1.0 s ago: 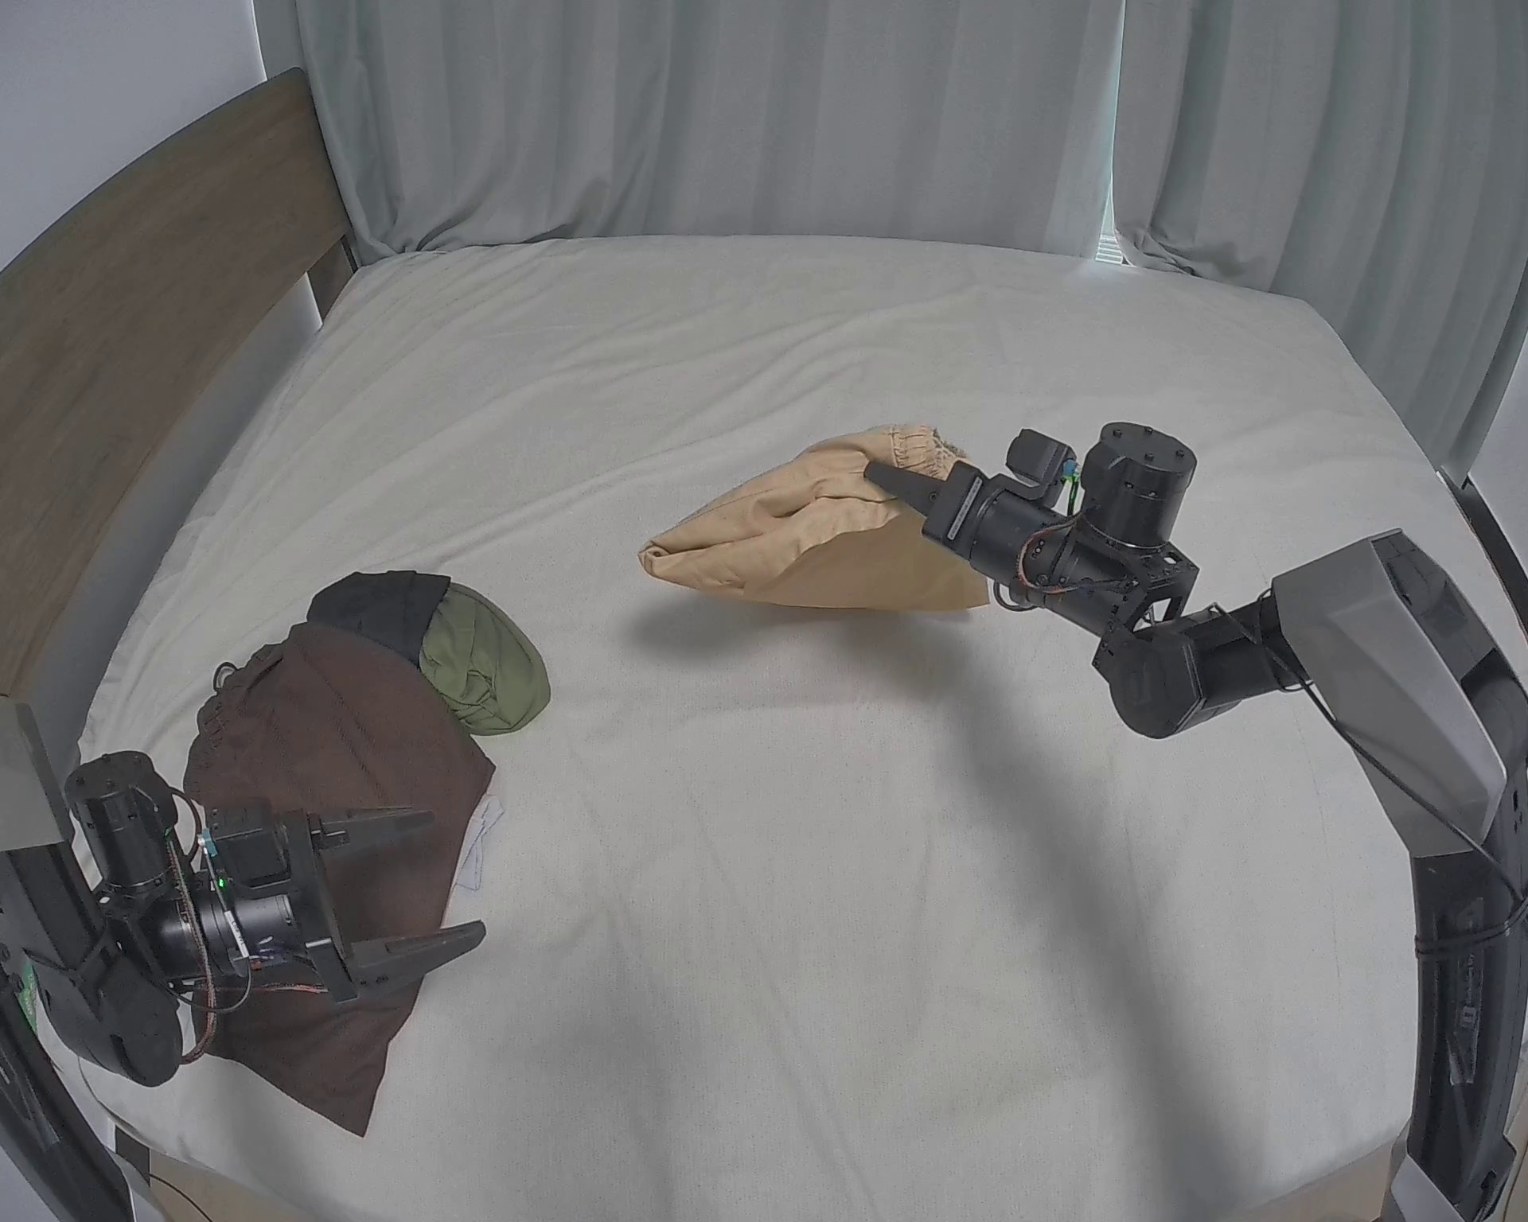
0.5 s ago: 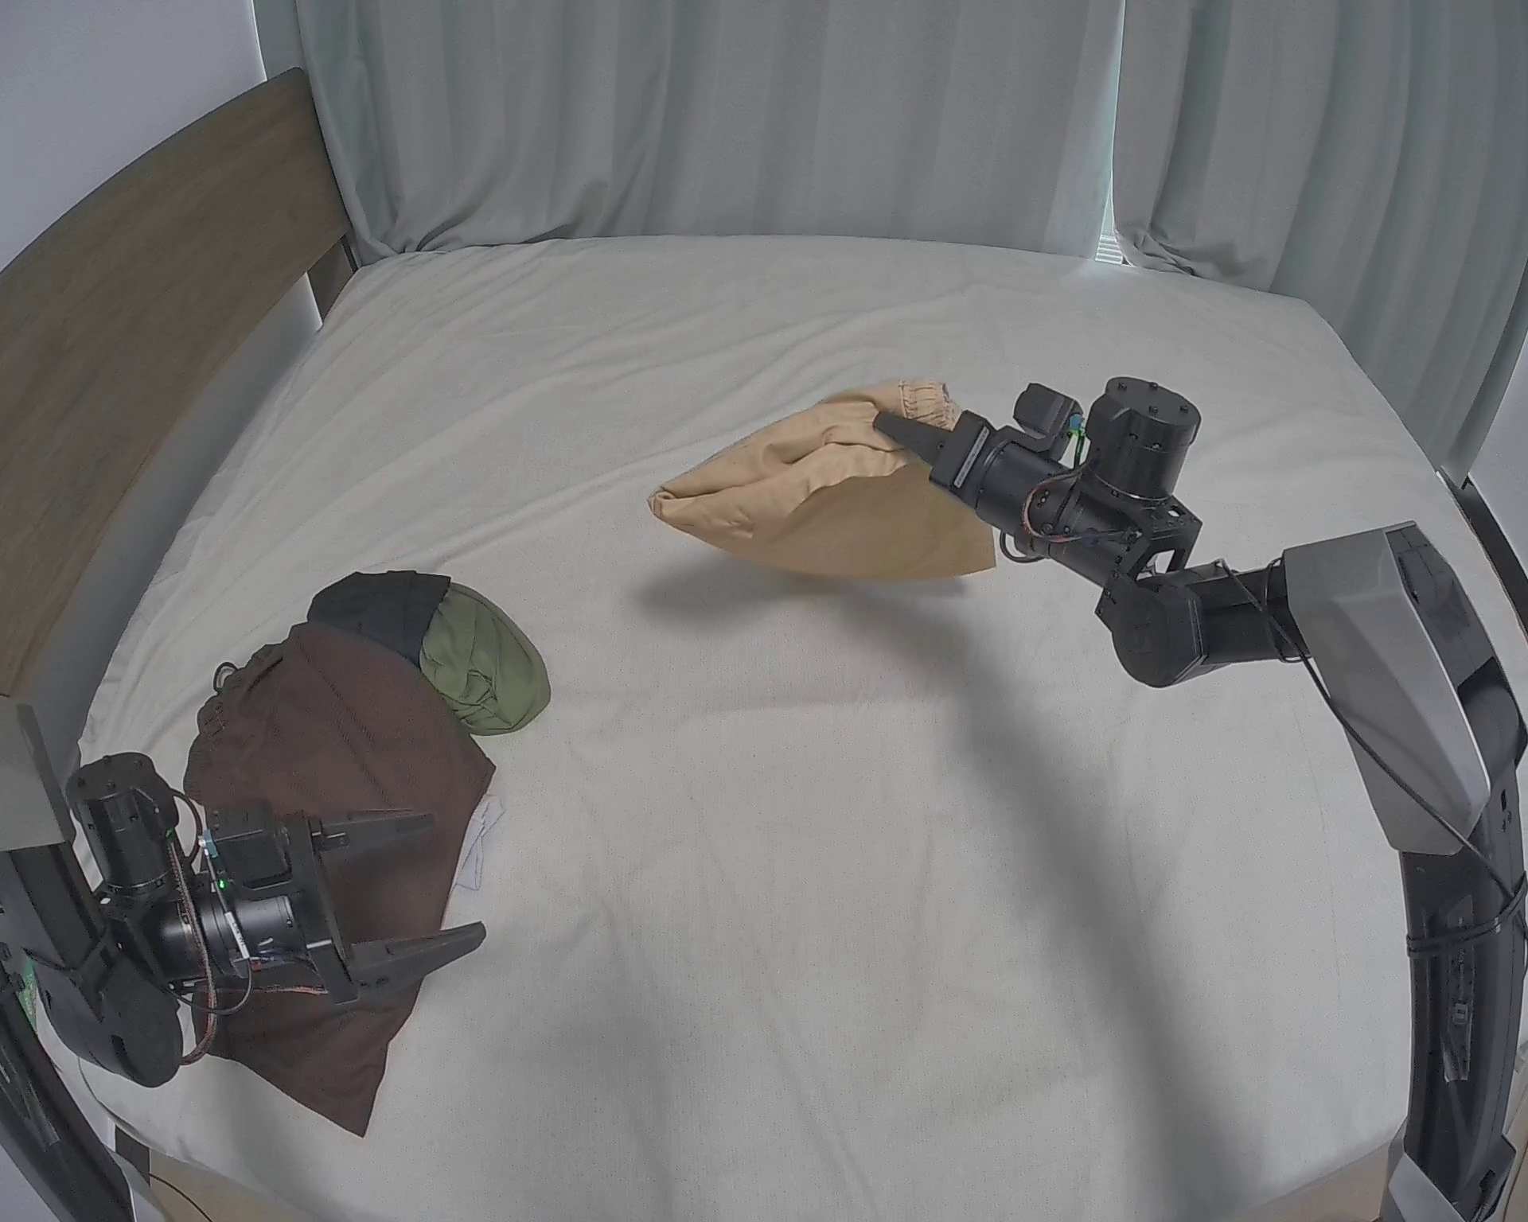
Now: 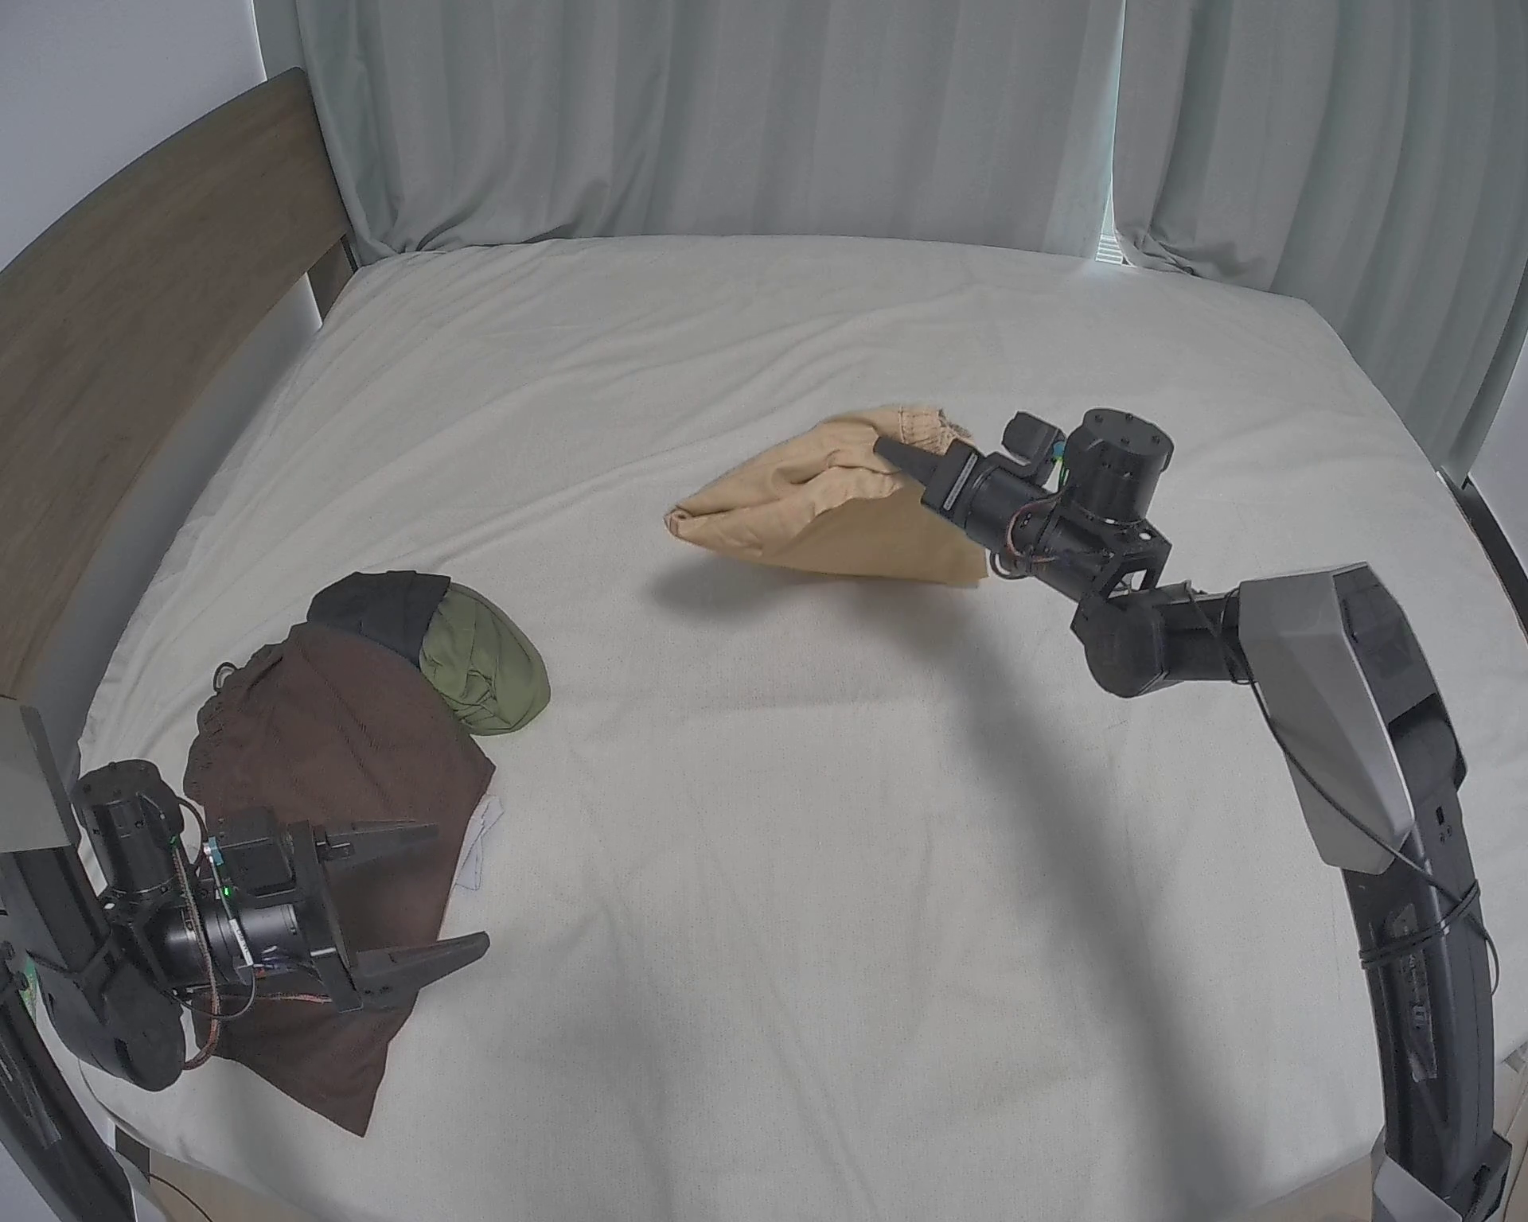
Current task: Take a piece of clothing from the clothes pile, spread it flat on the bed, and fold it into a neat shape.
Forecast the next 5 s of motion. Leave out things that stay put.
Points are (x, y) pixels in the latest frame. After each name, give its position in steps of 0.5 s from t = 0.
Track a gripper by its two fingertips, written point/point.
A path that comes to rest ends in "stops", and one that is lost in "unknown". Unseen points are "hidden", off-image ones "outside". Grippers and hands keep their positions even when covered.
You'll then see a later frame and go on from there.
tan shorts: (838, 501) (824, 594) (826, 621) (829, 627) stops
robot's left gripper: (437, 832)/(483, 940) (435, 831)/(480, 939) (435, 832)/(481, 940) (436, 830)/(481, 939) (437, 829)/(482, 939) (442, 834)/(486, 945) (443, 841)/(487, 950) (449, 857)/(492, 965) (462, 874)/(503, 988) (530, 930)/(562, 1077) (557, 944)/(586, 1117)
robot's right gripper: (882, 445)/(888, 448) (879, 580)/(885, 583) (882, 673)/(888, 675) (859, 686)/(914, 708) (812, 814)/(883, 817) (805, 620)/(871, 638) (860, 584)/(918, 607) (887, 656)/(943, 673) (922, 571)/(982, 589) (996, 658)/(1082, 607) (1116, 626)/(1212, 593)

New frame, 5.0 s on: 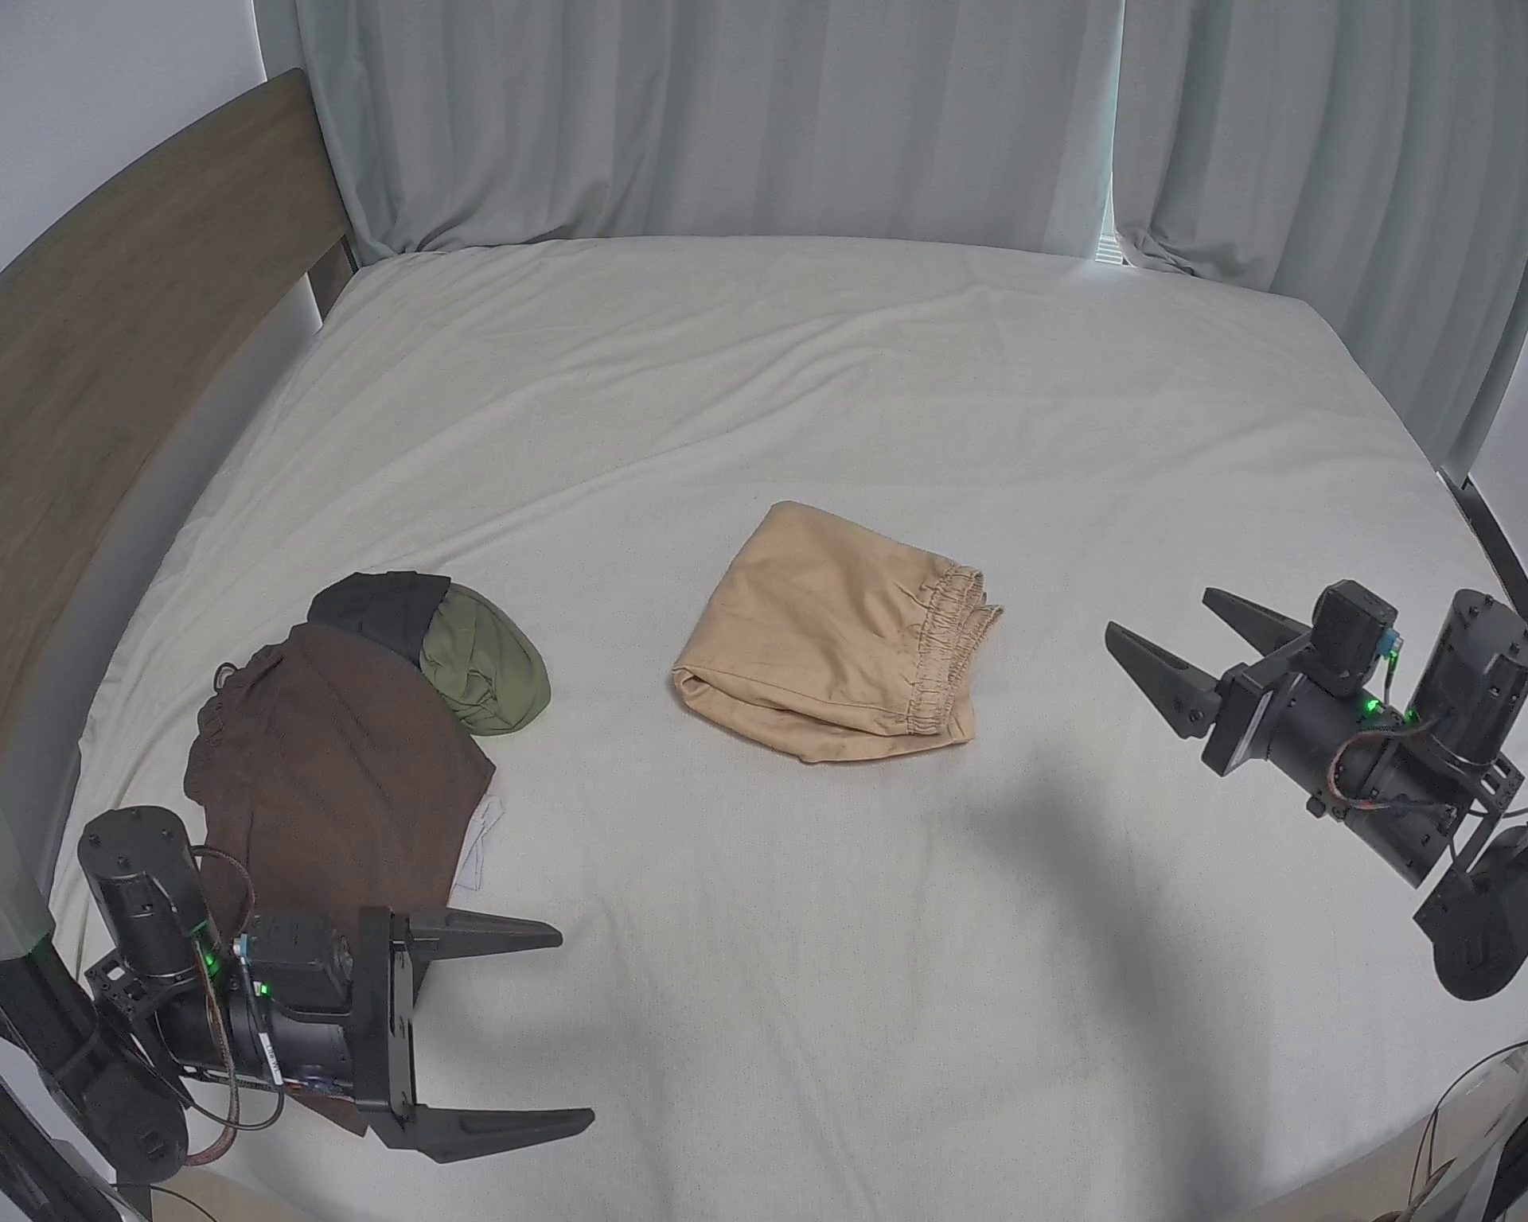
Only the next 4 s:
robot's left gripper: (557, 944)/(586, 1117) (558, 963)/(581, 1170) (549, 1025)/outside (374, 1031)/outside (186, 1078)/outside (89, 1000)/(196, 1167) (63, 1013)/(166, 1075) (69, 1026)/(173, 1081) (70, 1026)/(173, 1081)
robot's right gripper: (1116, 626)/(1212, 593) (1269, 714)/(1350, 675) (1401, 860)/(1479, 791) (1470, 982)/outside (1445, 1021)/(1524, 949) (1443, 1023)/(1526, 949) (1448, 1017)/(1526, 950) (1433, 1035)/(1519, 953) (1446, 1017)/outside

